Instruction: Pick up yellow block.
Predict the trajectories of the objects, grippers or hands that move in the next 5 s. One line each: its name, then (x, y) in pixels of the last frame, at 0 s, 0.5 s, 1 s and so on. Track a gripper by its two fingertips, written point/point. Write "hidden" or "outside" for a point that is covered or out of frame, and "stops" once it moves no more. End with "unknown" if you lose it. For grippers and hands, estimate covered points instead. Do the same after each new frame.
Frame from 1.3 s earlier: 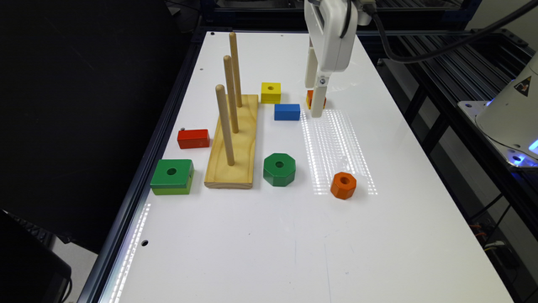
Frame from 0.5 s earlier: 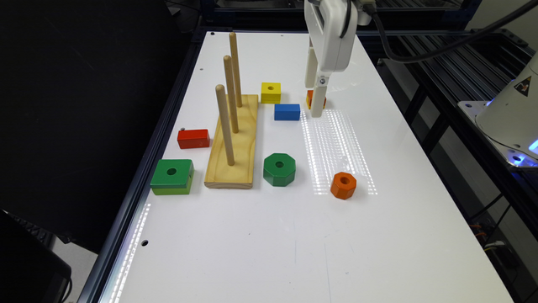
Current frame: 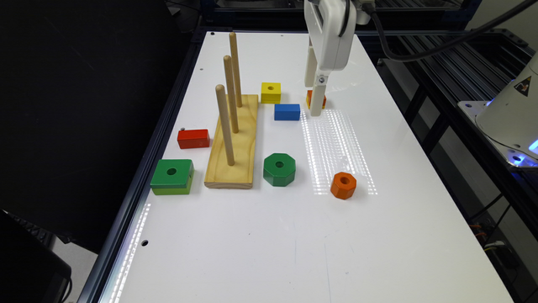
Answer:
white robot gripper: (315, 114)/(308, 86) (307, 111)/(301, 83) (299, 107)/(293, 80) (291, 103)/(286, 77) (287, 97)/(283, 73) (283, 92)/(279, 69) (281, 89)/(277, 66) (279, 86)/(276, 64) (276, 78)/(274, 57) (277, 73)/(276, 53) (278, 70)/(277, 51)

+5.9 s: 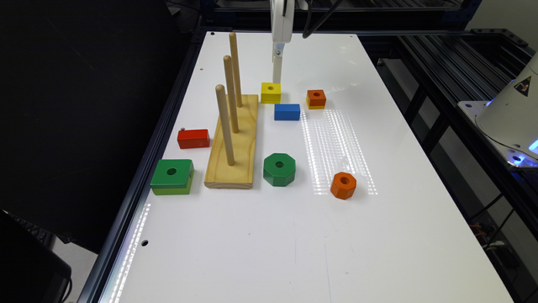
white robot gripper: (277, 82)/(275, 61) (277, 89)/(276, 68) (276, 94)/(275, 72) (276, 96)/(274, 74) (274, 97)/(273, 76) (272, 100)/(272, 79) (271, 105)/(271, 83) (271, 109)/(271, 88) stops

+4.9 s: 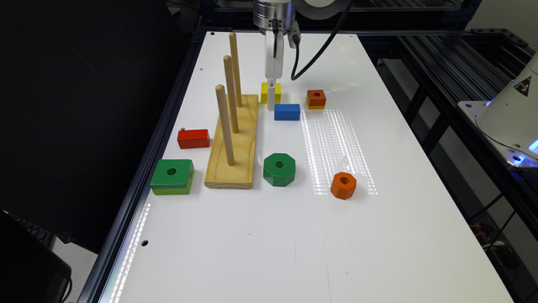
white robot gripper: (271, 109)/(271, 88) (271, 109)/(271, 88) (271, 106)/(271, 91) (271, 106)/(271, 91) (271, 106)/(271, 92) (271, 106)/(271, 92) (271, 106)/(271, 92) (271, 106)/(271, 92) (271, 106)/(271, 92) (270, 103)/(270, 89) (270, 98)/(270, 83)

